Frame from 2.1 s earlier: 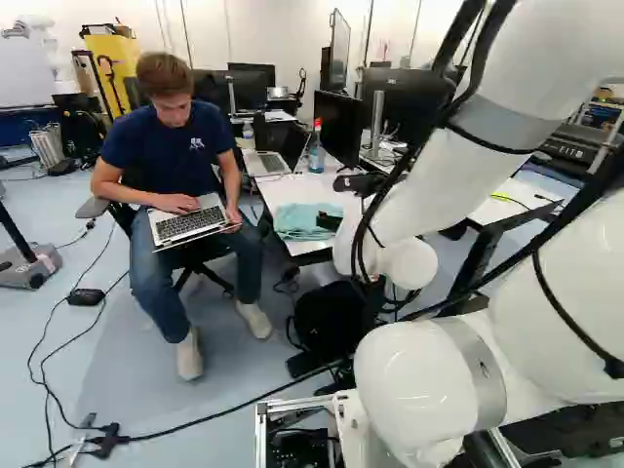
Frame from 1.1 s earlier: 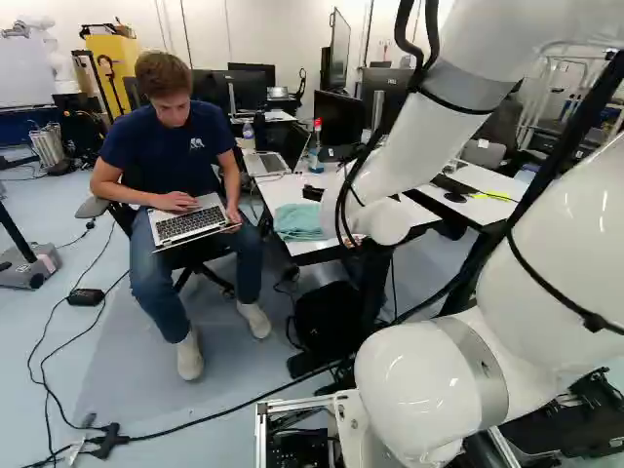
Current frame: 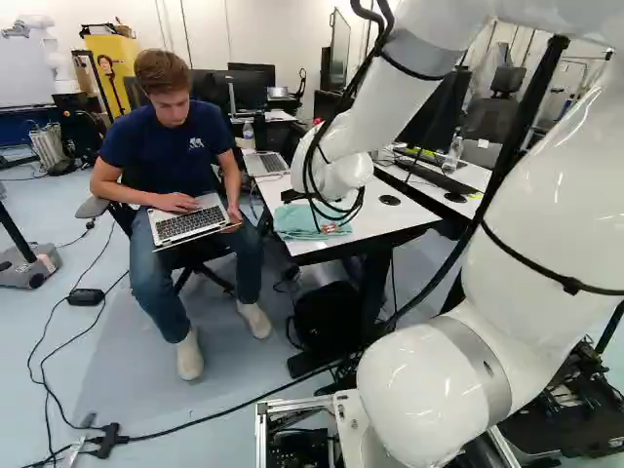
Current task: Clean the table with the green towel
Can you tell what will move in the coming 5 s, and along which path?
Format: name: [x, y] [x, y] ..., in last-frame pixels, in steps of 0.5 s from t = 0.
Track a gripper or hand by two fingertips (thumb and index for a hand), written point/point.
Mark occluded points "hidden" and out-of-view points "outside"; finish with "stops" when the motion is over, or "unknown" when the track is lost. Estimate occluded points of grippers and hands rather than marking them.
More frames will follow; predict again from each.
hand on the left: [189, 198]/[198, 207] [190, 198]/[199, 207] [190, 199]/[199, 207] [189, 199]/[195, 207] [188, 200]/[189, 210] [186, 203]/[190, 216] [184, 205]/[190, 219] stops
hand on the right: [232, 221]/[223, 231] [232, 221]/[223, 231] [232, 221]/[223, 231] [228, 218]/[229, 228] [215, 211]/[228, 223] [198, 205]/[207, 218] [191, 203]/[200, 217] stops
robot's right gripper: [287, 201]/[326, 201] [284, 207]/[322, 208] [284, 210]/[322, 211] [284, 211]/[322, 212] [284, 211]/[322, 212] [284, 211]/[322, 212] [284, 212]/[322, 213] [291, 214]/[314, 214] [302, 214]/[303, 214] [302, 206]/[304, 206] [310, 196]/[311, 196]

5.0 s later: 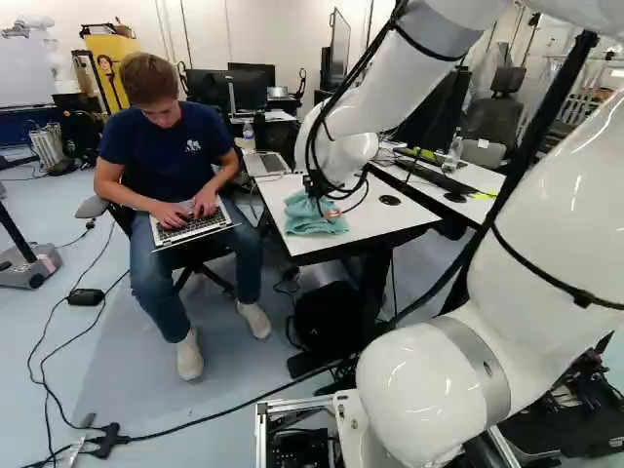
green towel: [315, 213] [327, 206] [339, 200] [352, 194] [360, 192] [361, 197] [361, 202] [362, 205] stops
hand on the right: [191, 205]/[196, 216] [191, 205]/[195, 216] [191, 205]/[196, 217] [191, 205]/[197, 217] [191, 205]/[198, 217] [191, 205]/[198, 217] [191, 205]/[199, 217] [192, 205]/[200, 217] [193, 205]/[202, 217] [200, 205]/[209, 217] [207, 206]/[216, 216]
robot's right gripper: [310, 196]/[311, 196] [325, 185]/[327, 185] [341, 174]/[343, 174] [356, 171]/[357, 171] [363, 170]/[365, 170] [362, 178]/[364, 179] [361, 188]/[362, 188] [360, 194]/[361, 194] [360, 196]/[361, 196] [359, 200]/[360, 200] [358, 204]/[359, 204]

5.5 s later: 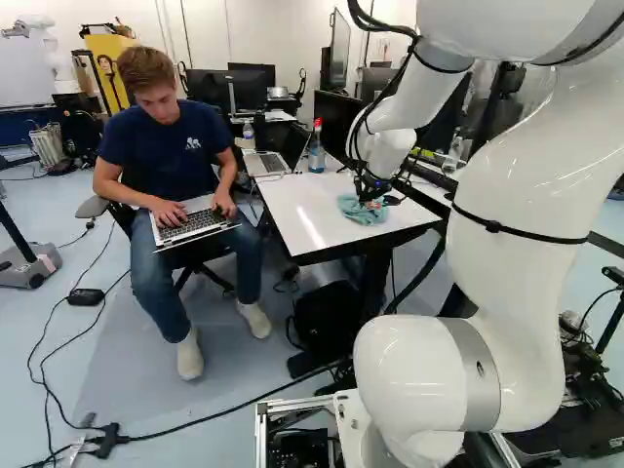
green towel: [363, 209] [369, 204] [370, 200] [367, 198] [365, 203] [368, 209] [375, 207] [376, 202] [371, 201] [367, 203] [366, 209]
hand on the left: [182, 206]/[186, 217] [184, 203]/[188, 217] [180, 204]/[182, 219] [170, 213]/[172, 226] [156, 241]/[162, 251] stops
hand on the right: [214, 207]/[223, 215] [230, 215]/[237, 225] stops
robot's right gripper: [361, 203]/[362, 203] [368, 198]/[369, 198] [370, 192]/[371, 193] [360, 192]/[361, 192] [361, 198]/[362, 198] [365, 204]/[367, 204] [374, 200]/[376, 201] [375, 195]/[376, 195] [363, 190]/[365, 190] [358, 195]/[360, 195] [357, 201]/[358, 202]

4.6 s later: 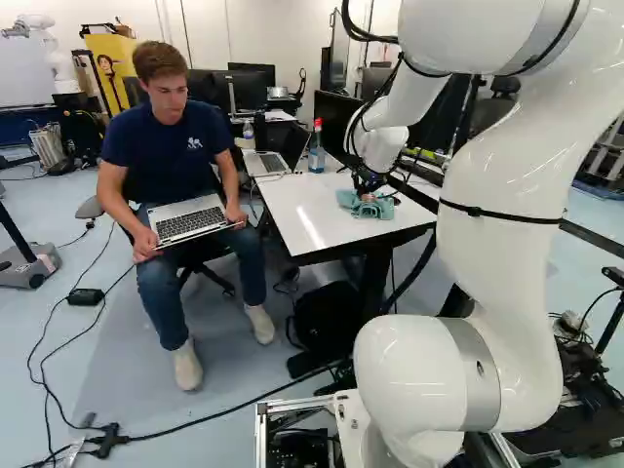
green towel: [366, 204] [366, 211] [366, 210] [362, 210] [360, 211] [357, 208] [354, 203] stops
robot's right gripper: [358, 196]/[359, 196] [357, 203]/[359, 203] [360, 196]/[361, 196] [359, 190]/[360, 190] [358, 191]/[359, 191] [357, 190]/[358, 190] [353, 183]/[354, 184] [352, 178]/[353, 178] [355, 184]/[356, 184] [353, 192]/[355, 193] [353, 194]/[354, 195]

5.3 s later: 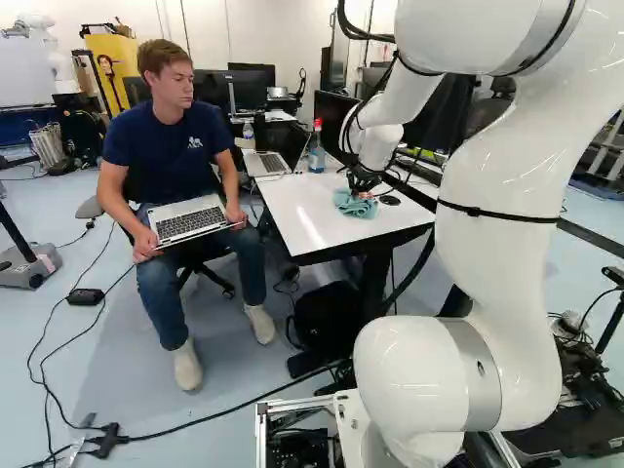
green towel: [355, 203] [356, 204] [367, 205] [374, 204] [373, 203] [372, 205] [372, 206] [376, 204] [374, 201] [367, 200] [359, 202]
robot's right gripper: [353, 197]/[354, 197] [354, 199]/[355, 200] [367, 201]/[368, 202] [374, 198]/[375, 198] [363, 193]/[364, 193] [359, 197]/[361, 197] [365, 202]/[366, 202] [374, 199]/[375, 199] [369, 193]/[370, 193] [358, 192]/[359, 192] [348, 195]/[349, 196]

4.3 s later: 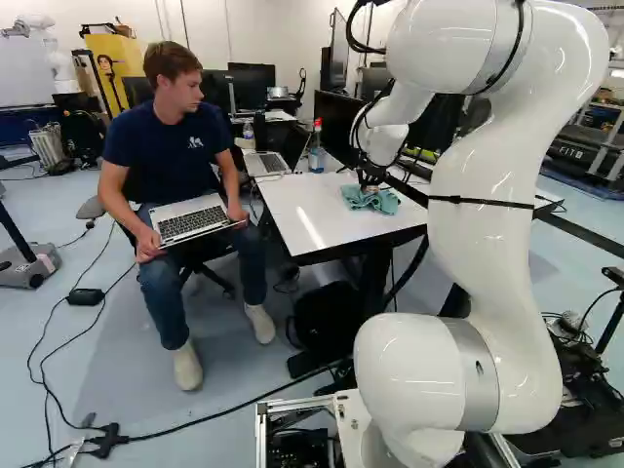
green towel: [371, 199] [362, 201] [354, 204] [350, 206] [346, 209] [341, 210] [339, 210] [343, 209] [349, 207] [356, 206] [361, 204]
robot's right gripper: [362, 191]/[363, 192] [351, 194]/[352, 194] [343, 198]/[344, 199] [338, 198]/[339, 199] [337, 195]/[339, 195] [327, 198]/[328, 198] [327, 196]/[328, 196] [340, 194]/[341, 194] [353, 193]/[354, 193] [365, 190]/[366, 191] [365, 192]/[367, 193]

